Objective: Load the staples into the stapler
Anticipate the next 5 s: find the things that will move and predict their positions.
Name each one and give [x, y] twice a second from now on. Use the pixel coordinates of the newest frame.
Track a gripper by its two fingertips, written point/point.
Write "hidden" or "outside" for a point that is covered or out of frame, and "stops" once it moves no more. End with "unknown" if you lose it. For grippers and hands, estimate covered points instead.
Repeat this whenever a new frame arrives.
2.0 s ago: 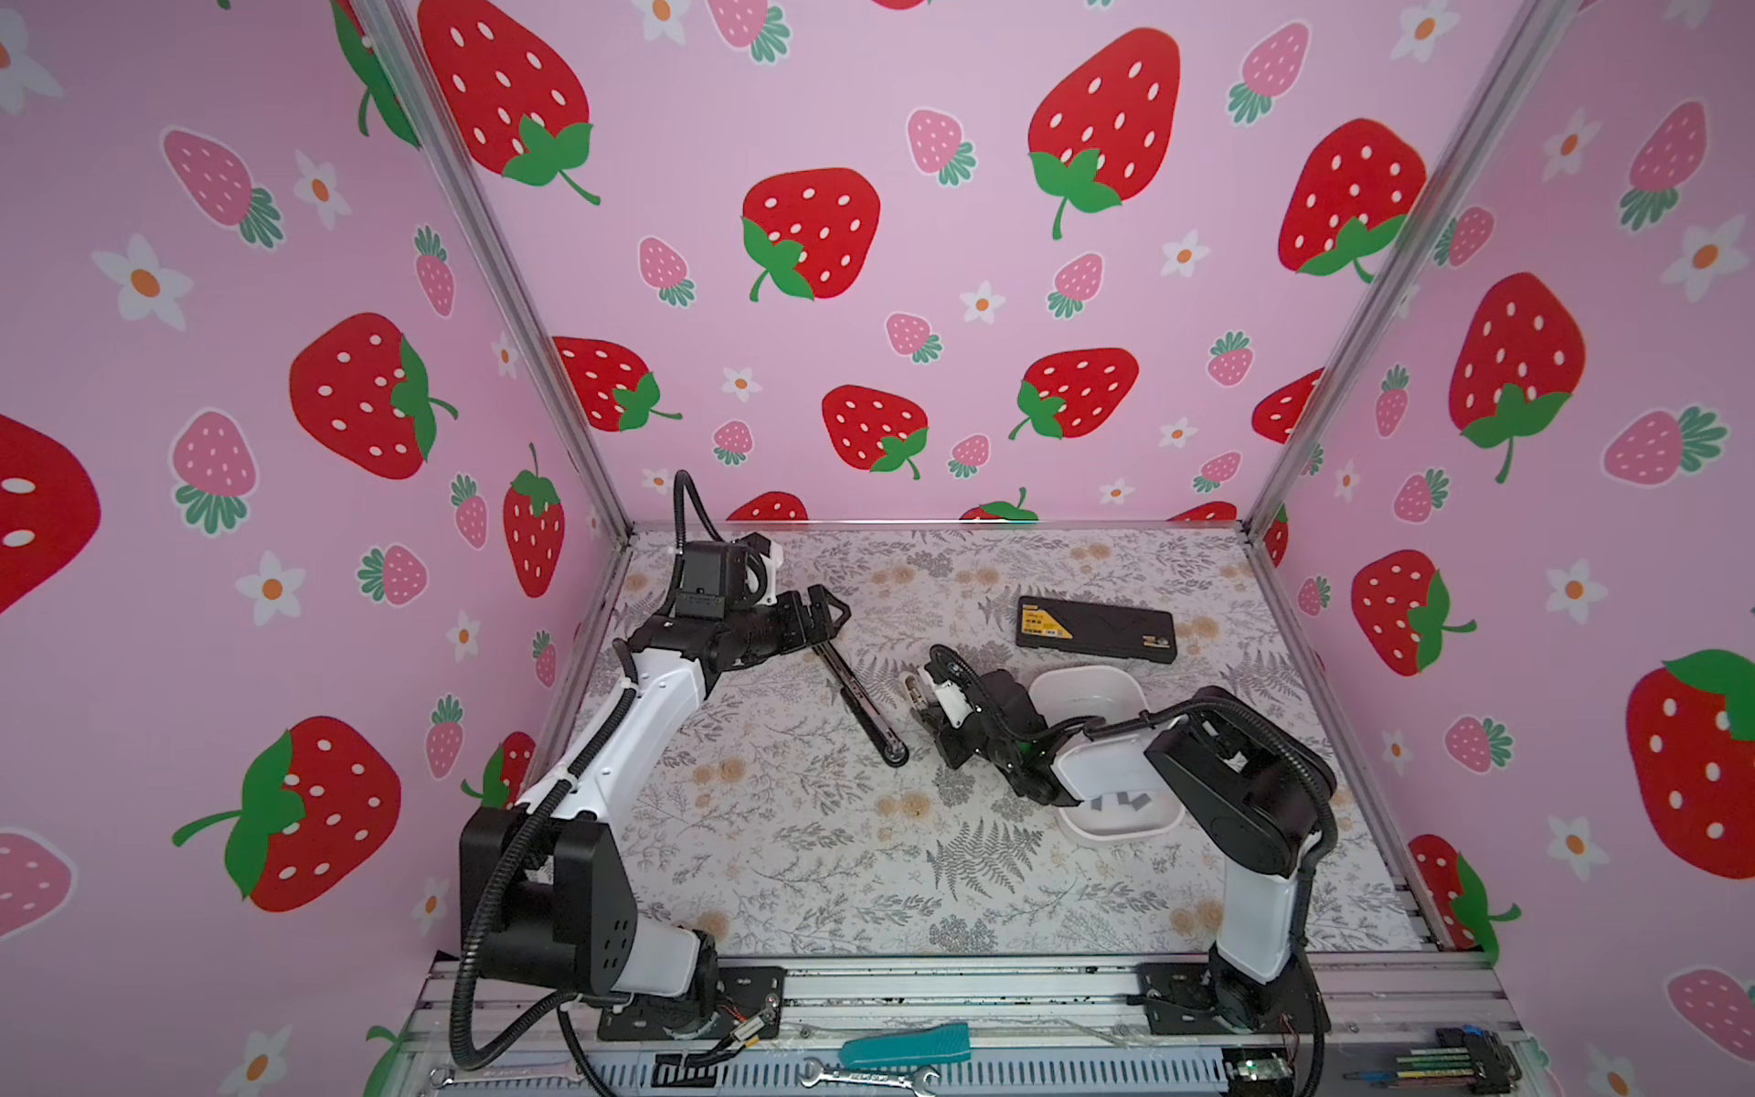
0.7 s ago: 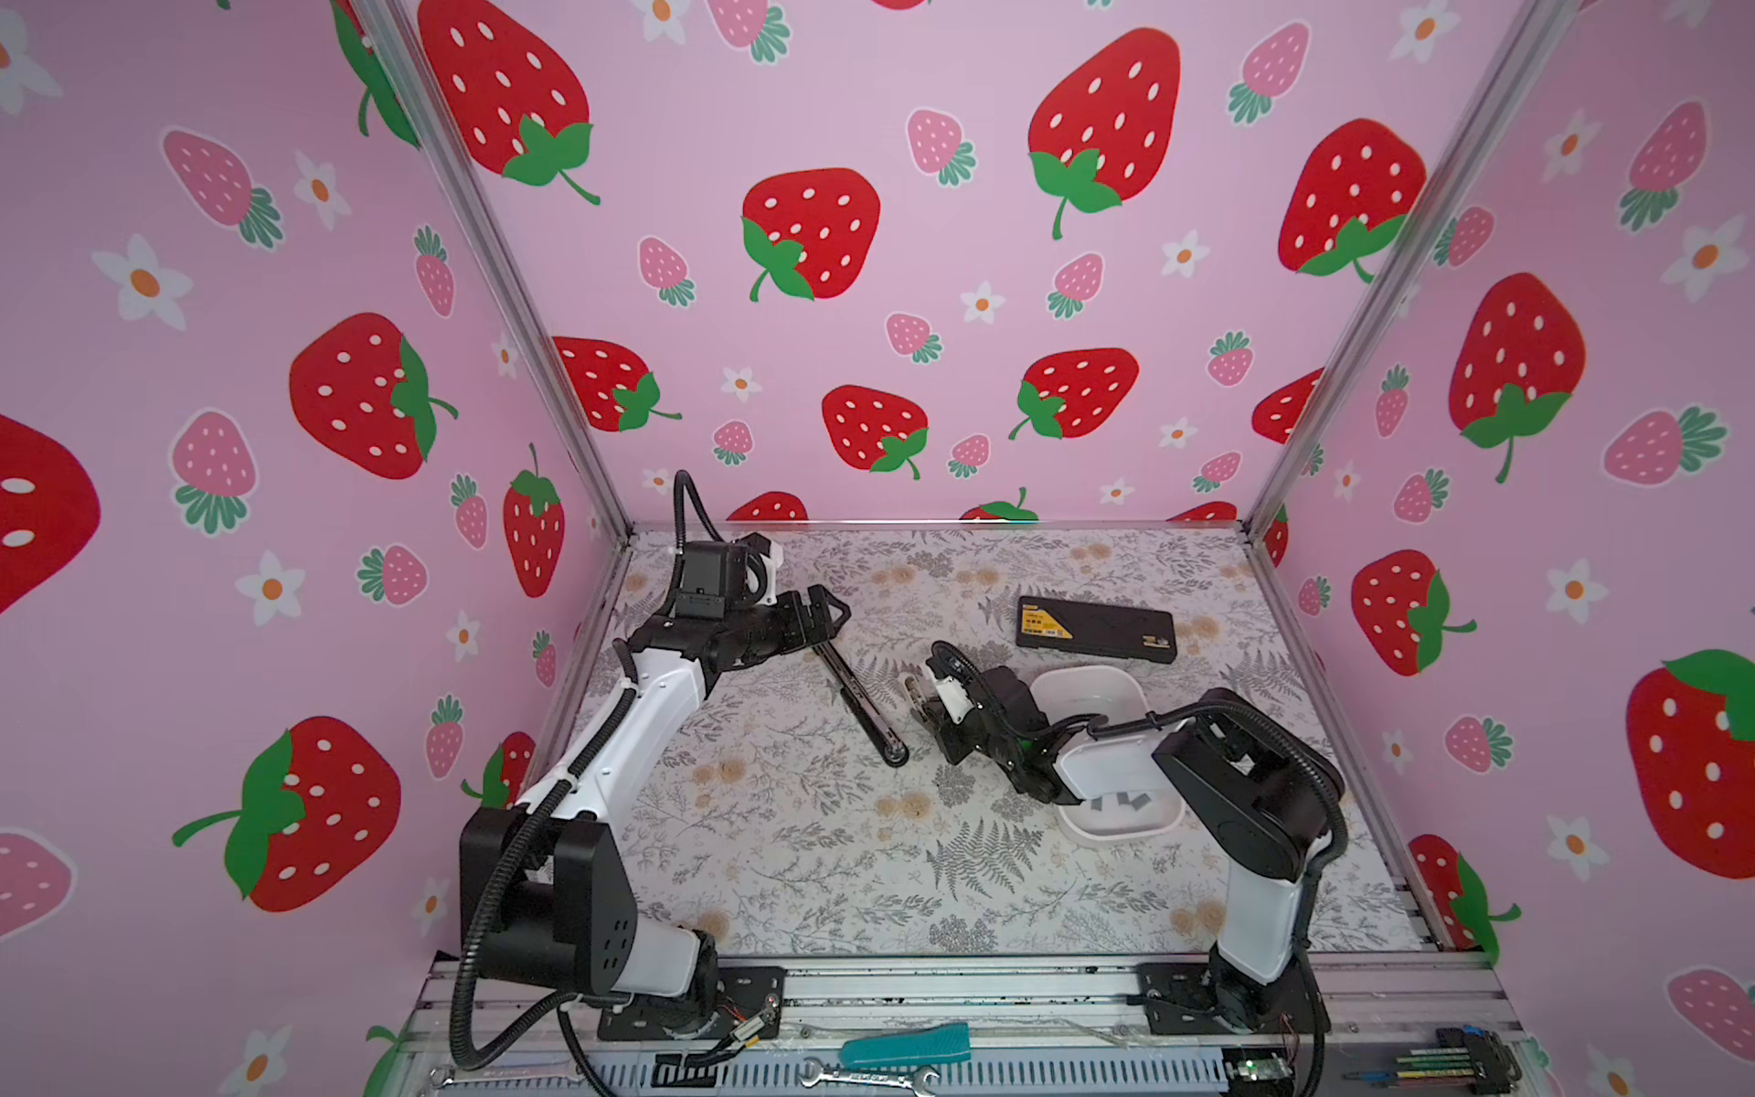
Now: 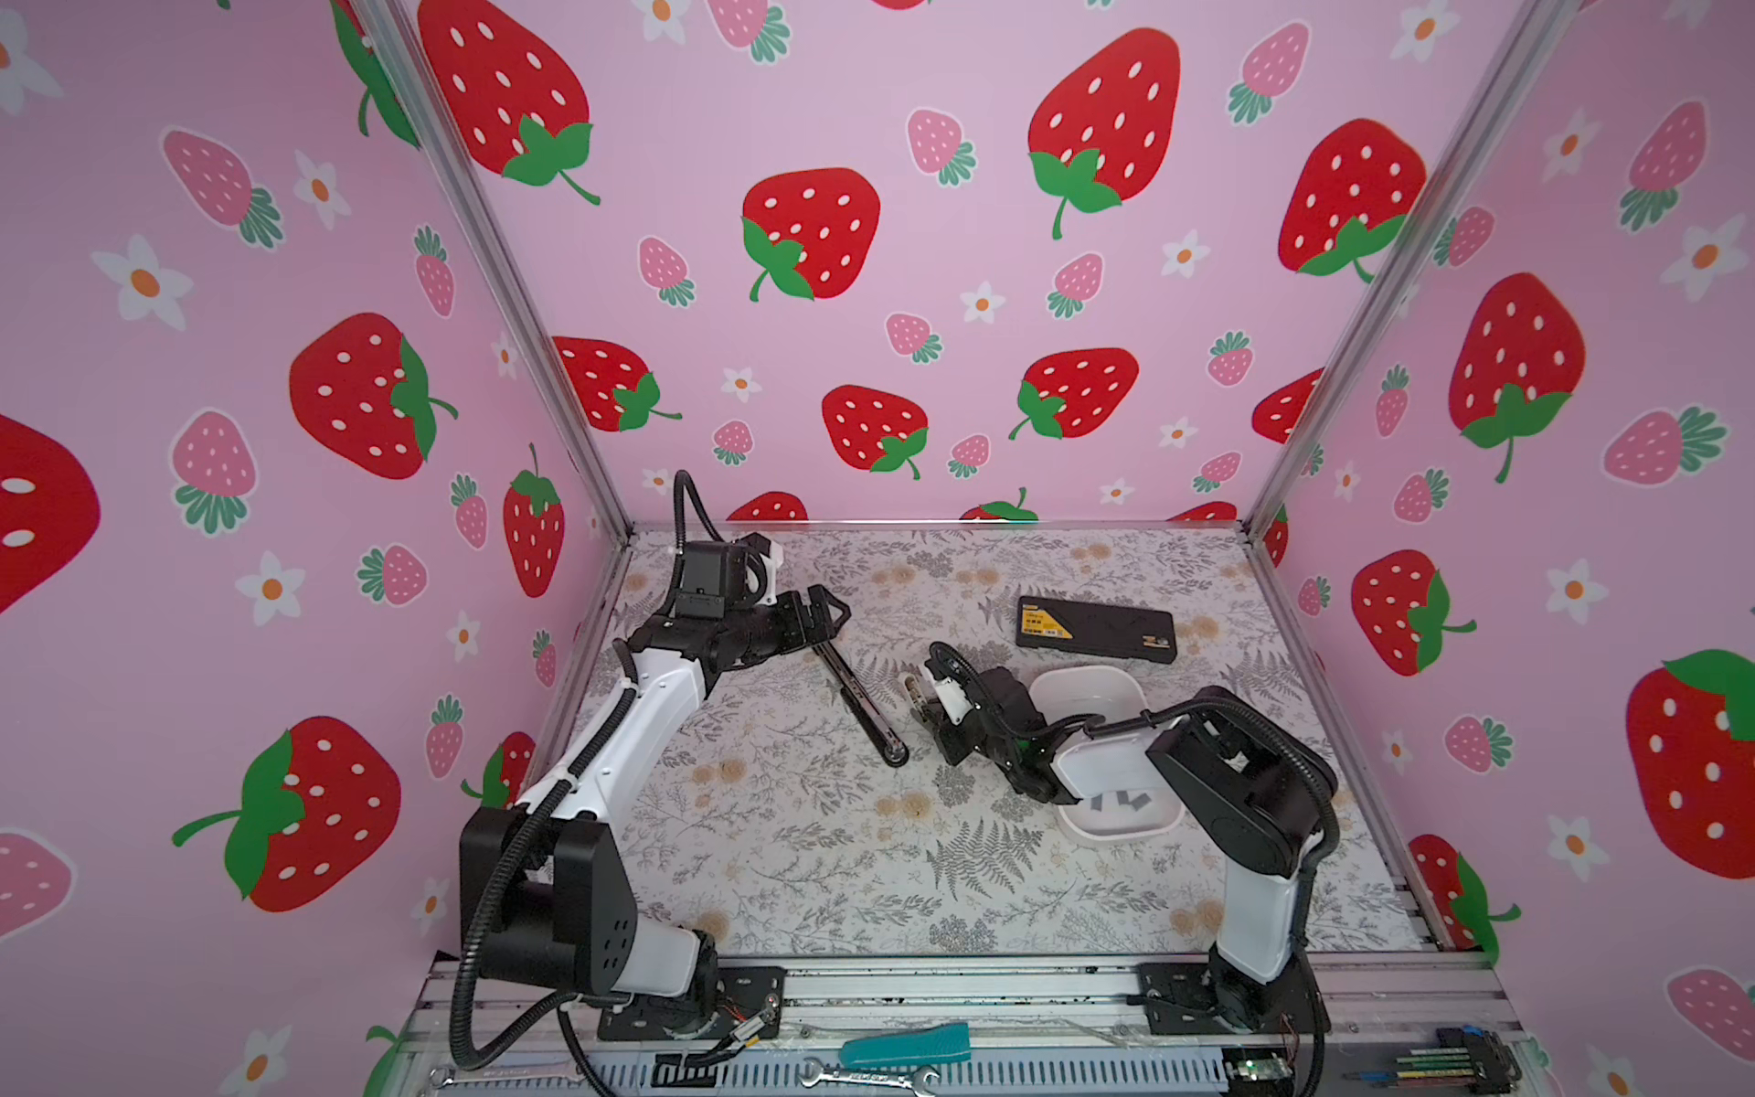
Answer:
left gripper: [850, 612]/[834, 628] [850, 612]/[834, 628] [850, 609]/[834, 625] [850, 609]/[834, 625] [850, 609]/[834, 625] [853, 609]/[836, 627] [894, 614]/[873, 655] [910, 627]/[886, 669] [923, 642]/[897, 684] [931, 651]/[903, 691] [939, 656]/[912, 694]
right gripper: [927, 710]/[935, 705] [927, 710]/[935, 705] [927, 710]/[935, 705] [925, 718]/[934, 713] [929, 726]/[937, 720] [941, 716]/[949, 711] [1066, 726]/[1077, 725] [1085, 731]/[1096, 732] stops

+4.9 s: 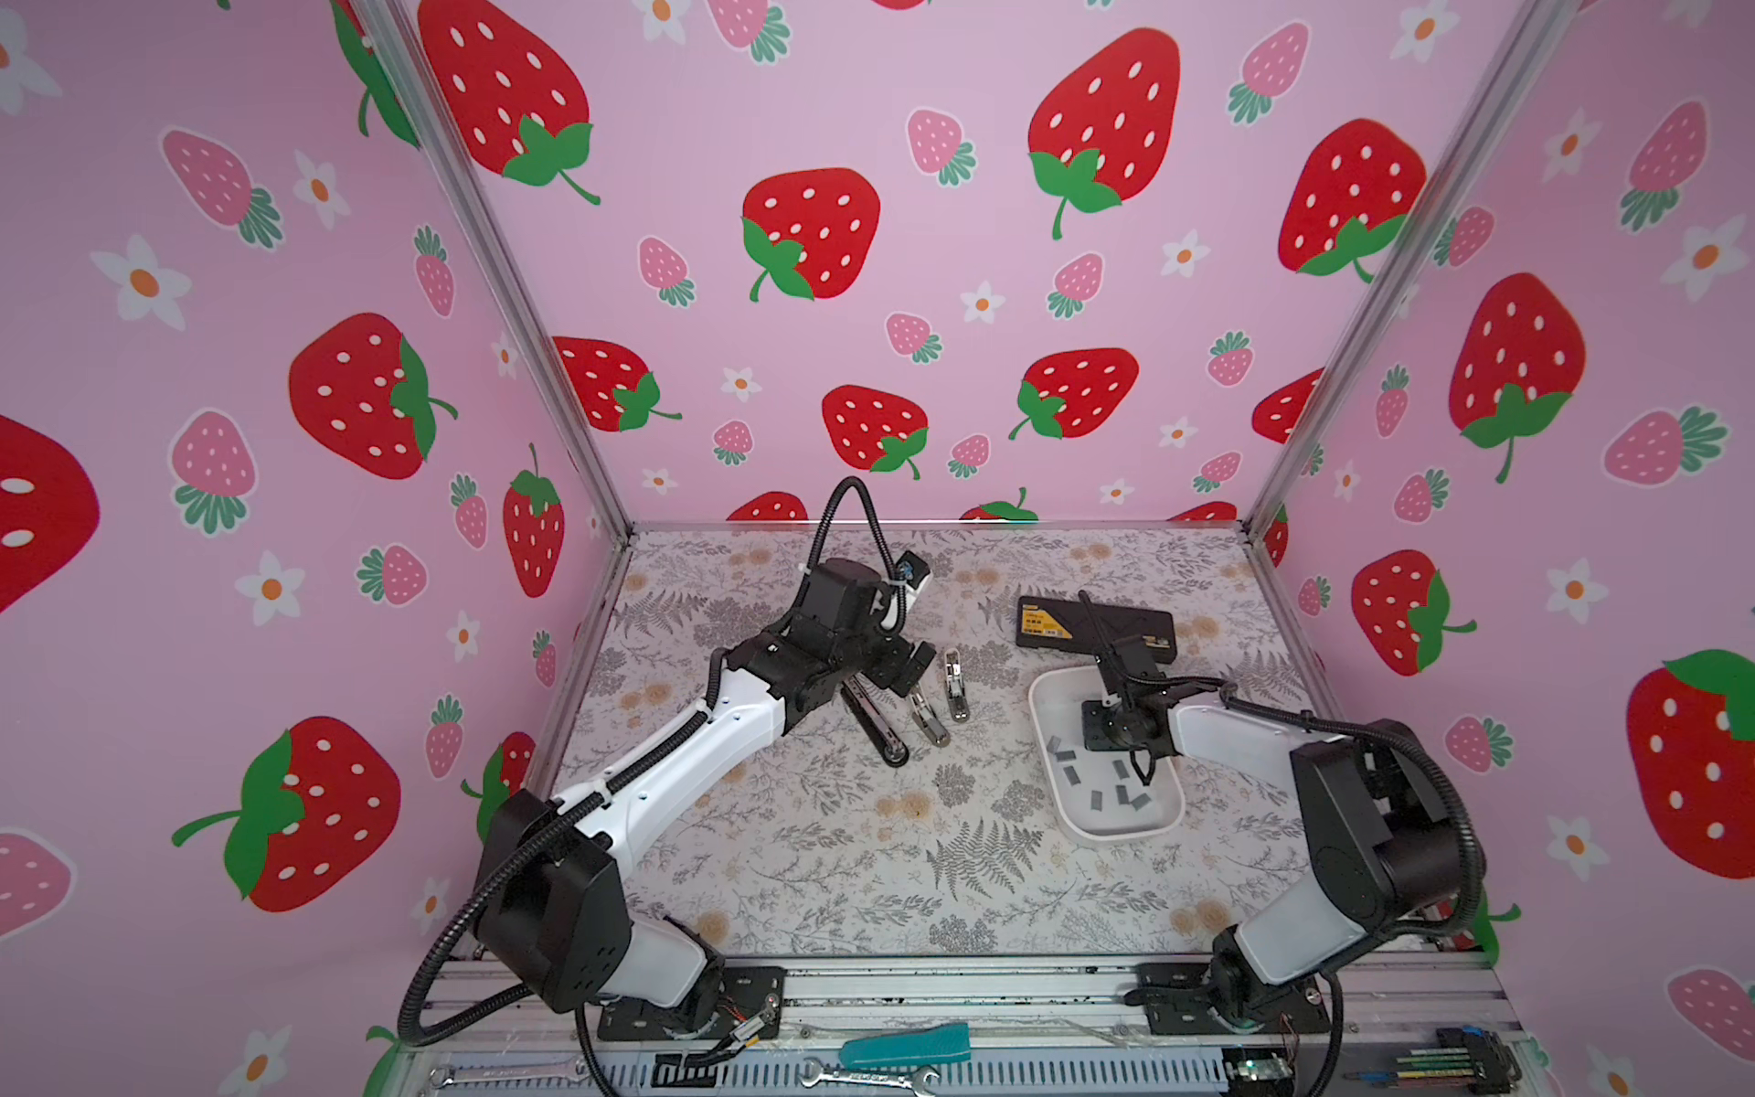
left gripper: [935, 653]/[908, 691] [957, 669]/[927, 705] [948, 644]/[922, 687] [880, 613]/[869, 661] stops
right gripper: [1089, 743]/[1097, 743] [1083, 732]/[1091, 732] [996, 728]/[1005, 725] [961, 725]/[970, 722] [961, 717]/[970, 715] [954, 714]/[962, 711] stops

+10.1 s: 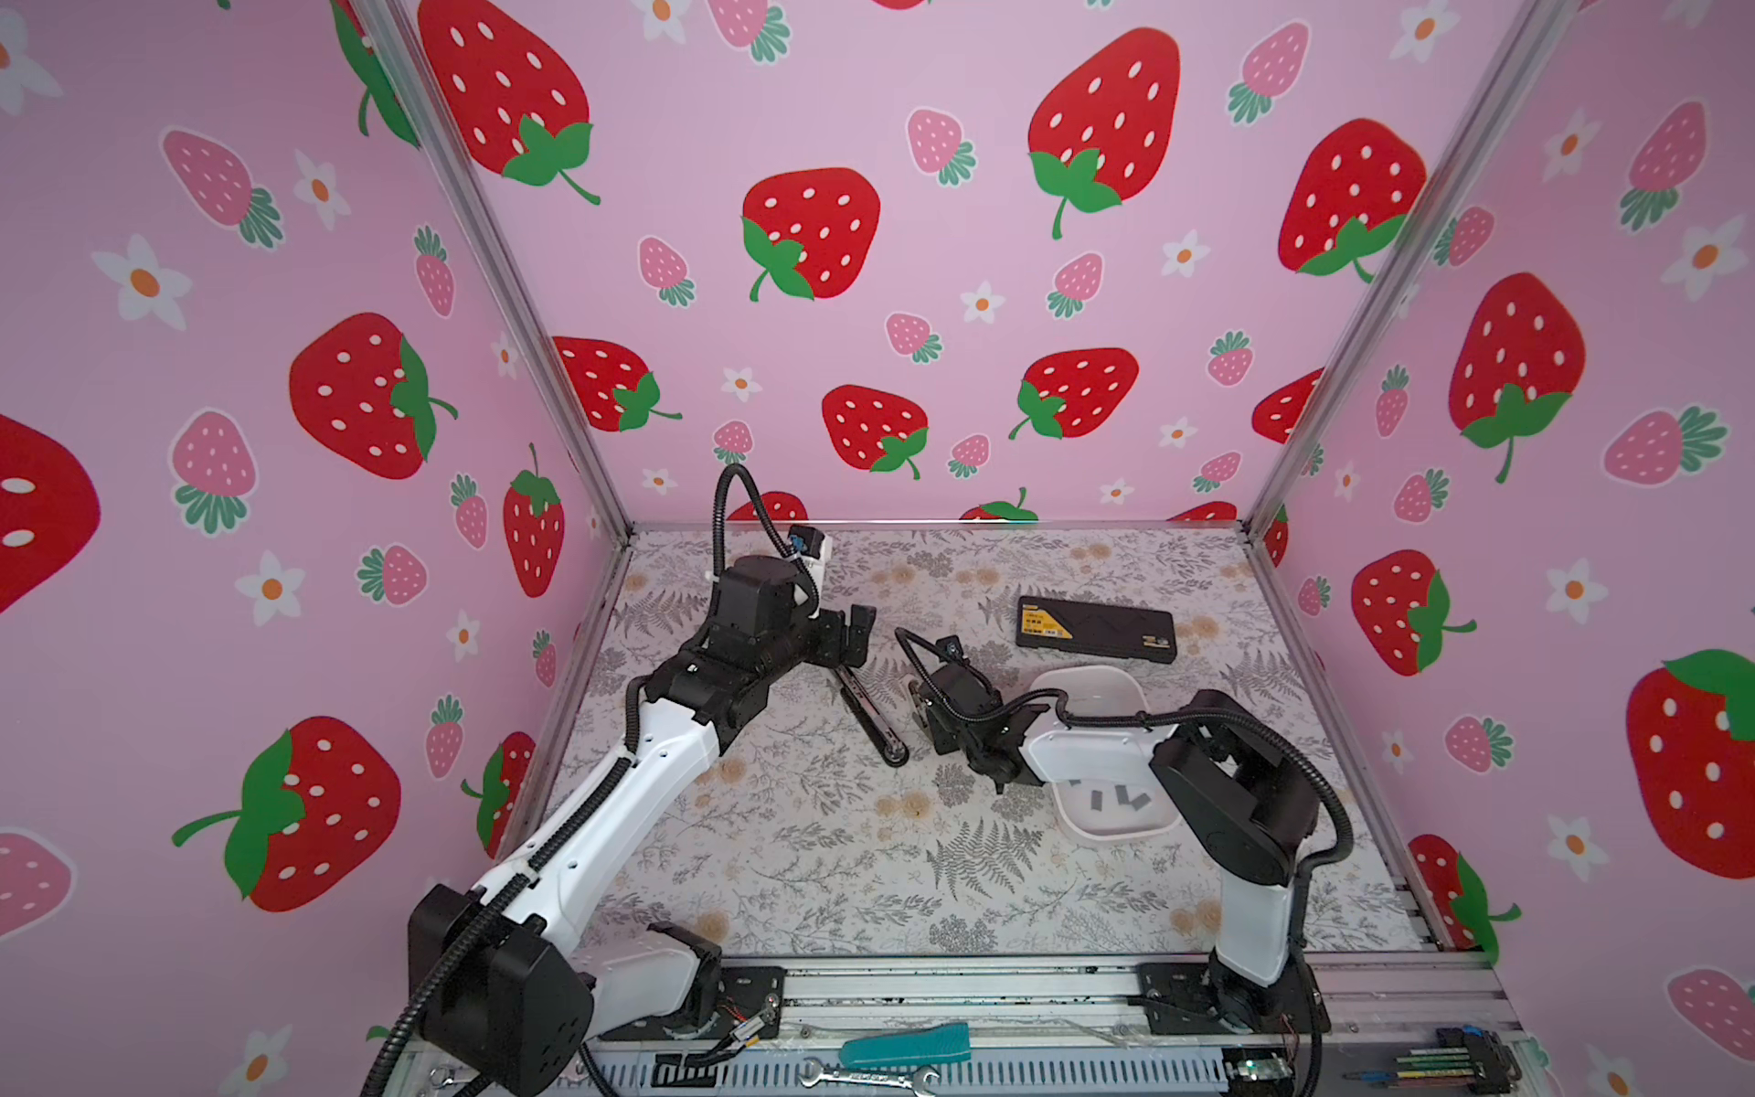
right gripper: [932, 730]/[941, 727] [930, 727]/[938, 724] [930, 727]/[938, 724] [936, 722]/[944, 720] [946, 716]/[954, 713] [938, 719]/[946, 716] [938, 719]/[946, 716] [947, 717]/[955, 714] [990, 719]/[999, 717] [1066, 738]/[1077, 738] [1098, 750]/[1109, 750]

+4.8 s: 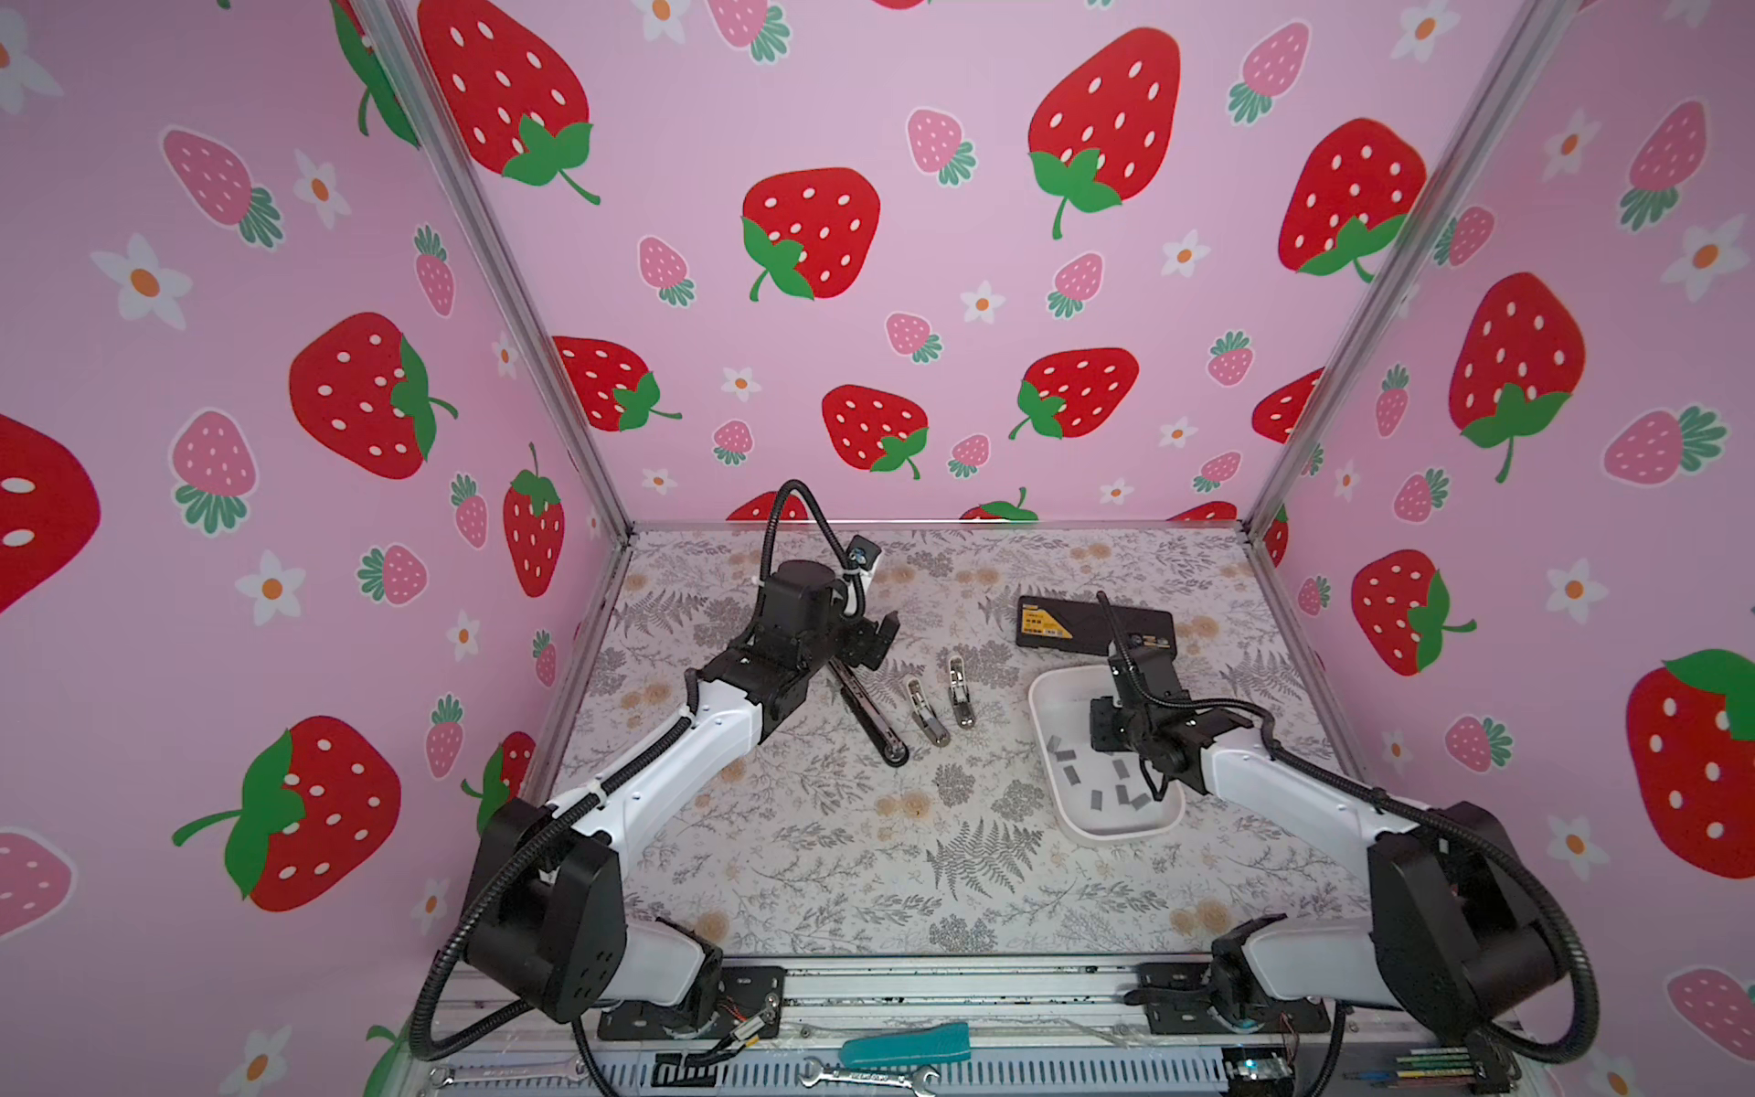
left gripper: [897, 617]/[877, 666] [902, 614]/[880, 661] [902, 614]/[880, 661] [902, 614]/[880, 661] [897, 612]/[876, 659] [871, 602]/[857, 651] stops
right gripper: [1097, 740]/[1108, 740] [1100, 771]/[1111, 771] [1102, 773]/[1113, 773] [1104, 775]/[1113, 775] [1088, 769]/[1097, 768] [1004, 731]/[1013, 729] [959, 709]/[968, 706] stops

